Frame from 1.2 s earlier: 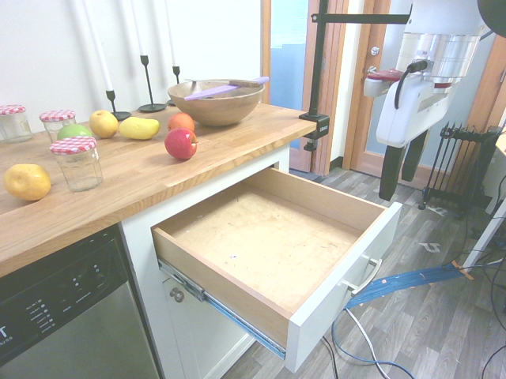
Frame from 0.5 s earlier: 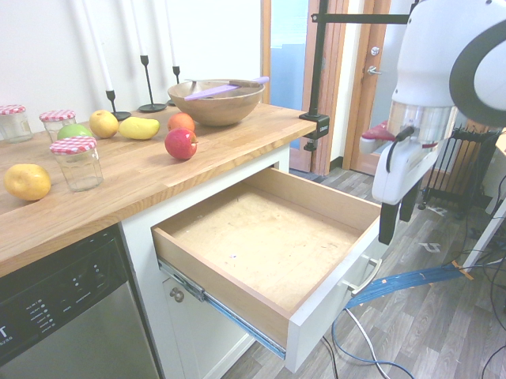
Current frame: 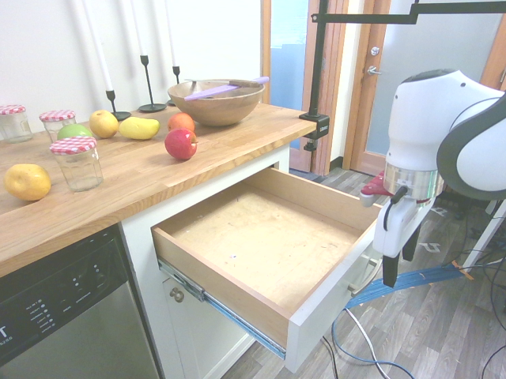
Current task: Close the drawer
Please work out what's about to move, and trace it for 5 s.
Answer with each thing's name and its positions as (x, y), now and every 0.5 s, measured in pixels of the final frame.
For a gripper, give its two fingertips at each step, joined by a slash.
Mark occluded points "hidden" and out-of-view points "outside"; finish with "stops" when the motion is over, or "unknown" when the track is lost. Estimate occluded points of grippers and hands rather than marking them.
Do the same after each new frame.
white-fronted wooden drawer: (275, 253) (275, 253) (275, 253) (275, 253) (273, 251) (261, 245) (246, 236) (233, 229) (229, 226) stops
black two-finger robot gripper: (389, 286)/(408, 261) (384, 304)/(403, 278) (382, 304)/(397, 285) (380, 301)/(392, 289) (374, 296)/(380, 291) (349, 281)/(352, 279) (315, 259)/(318, 257) (287, 239)/(290, 237) (273, 218)/(277, 217) (280, 218)/(283, 216) (296, 237)/(299, 235)

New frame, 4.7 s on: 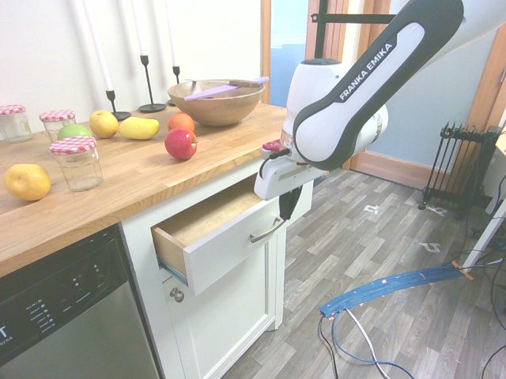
white-fronted wooden drawer: (228, 225) (228, 225) (228, 225) (224, 223) (221, 220) (218, 218) (216, 216) (214, 214) stops
black two-finger robot gripper: (284, 220)/(287, 218) (304, 249)/(307, 247) (295, 255)/(298, 253) (280, 242)/(283, 241) (265, 230)/(268, 228) (253, 219)/(256, 218) (246, 212)/(249, 211) (238, 205)/(241, 204) (257, 203)/(261, 201) (284, 202)/(287, 200) (300, 201)/(303, 200)

